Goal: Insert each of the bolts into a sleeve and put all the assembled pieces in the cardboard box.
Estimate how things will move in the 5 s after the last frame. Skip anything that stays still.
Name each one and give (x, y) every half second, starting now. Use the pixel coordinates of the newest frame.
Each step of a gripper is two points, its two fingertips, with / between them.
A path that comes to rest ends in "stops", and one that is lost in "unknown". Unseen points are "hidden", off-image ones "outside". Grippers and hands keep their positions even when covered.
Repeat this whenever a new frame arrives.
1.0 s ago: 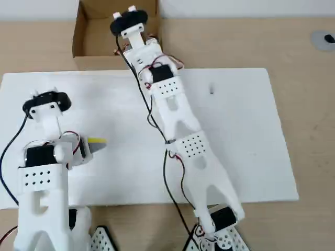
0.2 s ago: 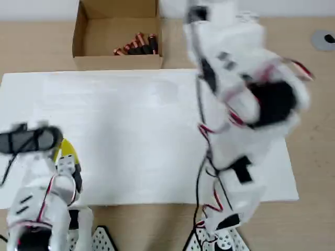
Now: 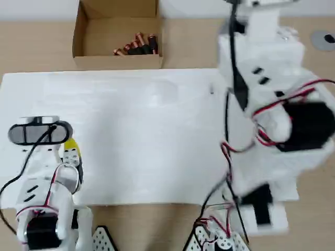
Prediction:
left gripper: (66, 138)/(71, 137) (72, 142)/(76, 142) stops
right gripper: (231, 28)/(249, 26) (220, 143)/(233, 142) (210, 155)/(221, 154) (212, 157)/(221, 156) (214, 159)/(220, 158) stops

